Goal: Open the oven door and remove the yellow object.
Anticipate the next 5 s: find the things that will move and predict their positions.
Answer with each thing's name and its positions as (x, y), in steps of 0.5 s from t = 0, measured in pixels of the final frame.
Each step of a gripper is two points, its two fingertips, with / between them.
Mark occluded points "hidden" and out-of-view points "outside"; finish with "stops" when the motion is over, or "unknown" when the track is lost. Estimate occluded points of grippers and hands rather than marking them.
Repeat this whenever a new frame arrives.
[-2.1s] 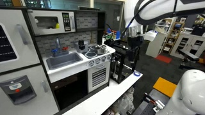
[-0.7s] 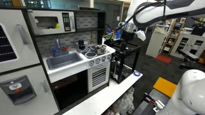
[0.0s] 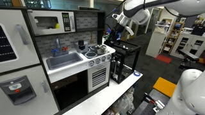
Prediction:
gripper: (108, 40)/(110, 44) (98, 34)/(102, 39) (96, 32)/(101, 38) (92, 29)/(97, 35) (86, 25)/(89, 31) (79, 24)/(83, 29) (75, 24)/(78, 30) (73, 24)/(76, 30) (73, 24)/(76, 30) (72, 23)/(75, 30) (74, 24)/(76, 32)

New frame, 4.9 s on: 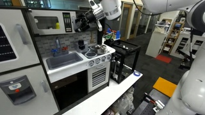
toy microwave oven door: (53, 22) (54, 23) (54, 23) (54, 23) (54, 23) (54, 23) (54, 23) (54, 23) (54, 23) (53, 24) (49, 25)
gripper: (74, 23)/(76, 31) (76, 21)/(77, 29) (84, 15)/(83, 24) (94, 19)/(94, 26) (97, 20)/(99, 25) (91, 25)/(94, 28) (80, 26)/(83, 30) (73, 24)/(77, 28) (67, 23)/(73, 27) (63, 22)/(71, 26) (60, 22)/(70, 27)

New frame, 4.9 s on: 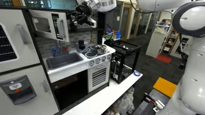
toy microwave oven door: (49, 25) (45, 26) stops
gripper: (60, 22)/(70, 26) (58, 26)/(69, 31) (65, 29)/(78, 35) (83, 34)/(96, 39) (93, 38)/(106, 43) (89, 34)/(97, 42) (85, 31)/(87, 40) (83, 25)/(79, 33) (83, 24)/(77, 31) stops

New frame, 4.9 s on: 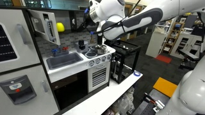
gripper: (83, 23)/(77, 30) (83, 25)/(77, 32) (77, 22)/(71, 29) (75, 16)/(68, 22) (68, 19)/(60, 24) (64, 21)/(55, 26) (66, 19)/(57, 24) (69, 23)/(60, 28) (68, 26)/(60, 31) (66, 26)/(59, 31) (62, 27)/(59, 28)

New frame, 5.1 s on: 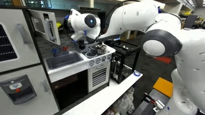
gripper: (61, 26)/(60, 27) (61, 23)/(61, 23) (63, 22)/(59, 24) (65, 22)/(57, 27) (65, 24)/(57, 29) (64, 25)/(57, 29) (63, 25)/(57, 29) (62, 24)/(56, 27) (61, 18)/(55, 21) (63, 20)/(56, 23) (67, 24)/(59, 29)

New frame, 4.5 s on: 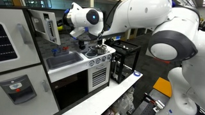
gripper: (63, 20)/(56, 23) (67, 23)/(58, 29) (67, 27)/(60, 33) (67, 26)/(60, 33) (66, 25)/(59, 32) (64, 16)/(57, 23) (67, 18)/(60, 25) (66, 24)/(60, 32) (63, 22)/(59, 32) (62, 21)/(60, 31) (63, 21)/(61, 31)

